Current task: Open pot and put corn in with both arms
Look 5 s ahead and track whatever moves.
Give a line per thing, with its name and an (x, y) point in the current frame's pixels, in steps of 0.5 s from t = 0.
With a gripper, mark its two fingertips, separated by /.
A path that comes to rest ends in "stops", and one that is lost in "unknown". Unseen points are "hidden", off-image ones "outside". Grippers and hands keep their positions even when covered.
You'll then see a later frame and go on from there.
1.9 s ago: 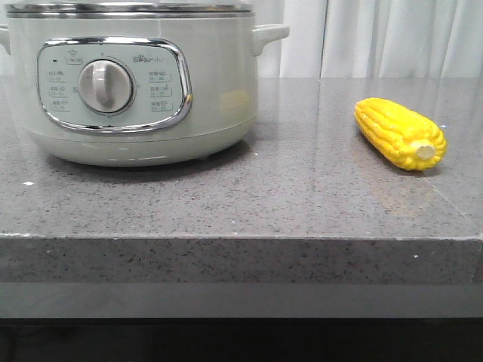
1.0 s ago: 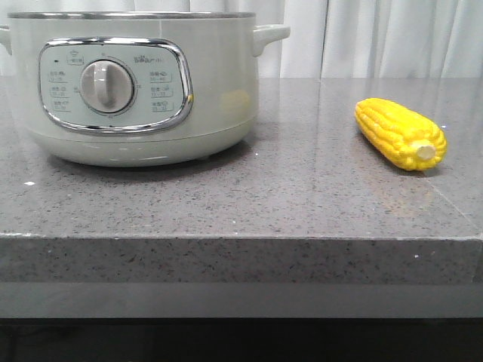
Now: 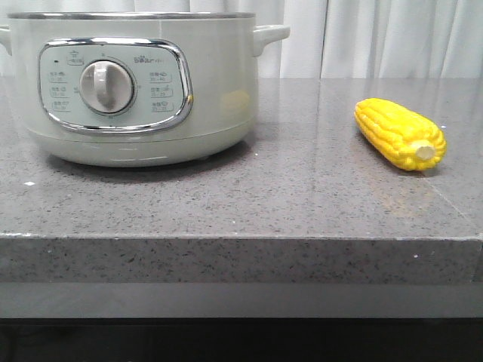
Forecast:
yellow corn cob: (400, 134) (400, 134) (400, 134) (365, 98) (271, 17) (185, 7) hidden hidden hidden hidden hidden
robot's right gripper: outside (438, 57)/outside (380, 120)/(427, 127) (381, 85)/(414, 91) outside outside outside/(196, 2) outside/(191, 3) outside outside outside

